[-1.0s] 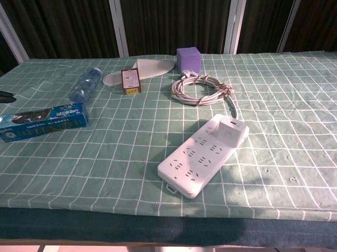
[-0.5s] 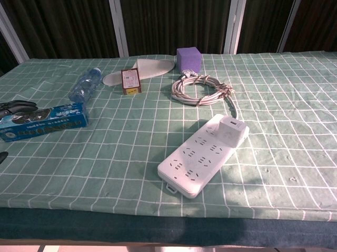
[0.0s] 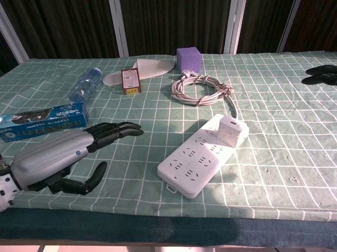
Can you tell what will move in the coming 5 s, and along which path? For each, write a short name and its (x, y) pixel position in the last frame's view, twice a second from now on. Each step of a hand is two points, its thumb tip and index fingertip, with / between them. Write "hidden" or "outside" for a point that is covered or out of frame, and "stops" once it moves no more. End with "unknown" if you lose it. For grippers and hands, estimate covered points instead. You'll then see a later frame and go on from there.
white charger plug: (231, 131) (231, 131) (231, 131) (231, 131) (231, 131) (231, 131) (230, 133) (229, 134) (229, 135) (235, 126) (270, 114)
left robot hand: (104, 163)/(143, 132) (157, 159)/(193, 132) (178, 171)/(213, 148) (185, 187)/(220, 165) (185, 191)/(220, 171) (184, 192)/(220, 173) (182, 193)/(219, 174) (181, 193)/(217, 174) (181, 195)/(218, 176) (182, 196)/(219, 177) (178, 191)/(216, 172)
right robot hand: (336, 151)/(302, 81) (305, 157)/(258, 91) (282, 159)/(237, 100) (268, 160)/(225, 106) (257, 159)/(214, 108) (246, 159)/(204, 111) (236, 152)/(210, 127) (233, 151)/(212, 131) (233, 152)/(214, 132) (237, 144)/(219, 124) (272, 133)/(252, 112)

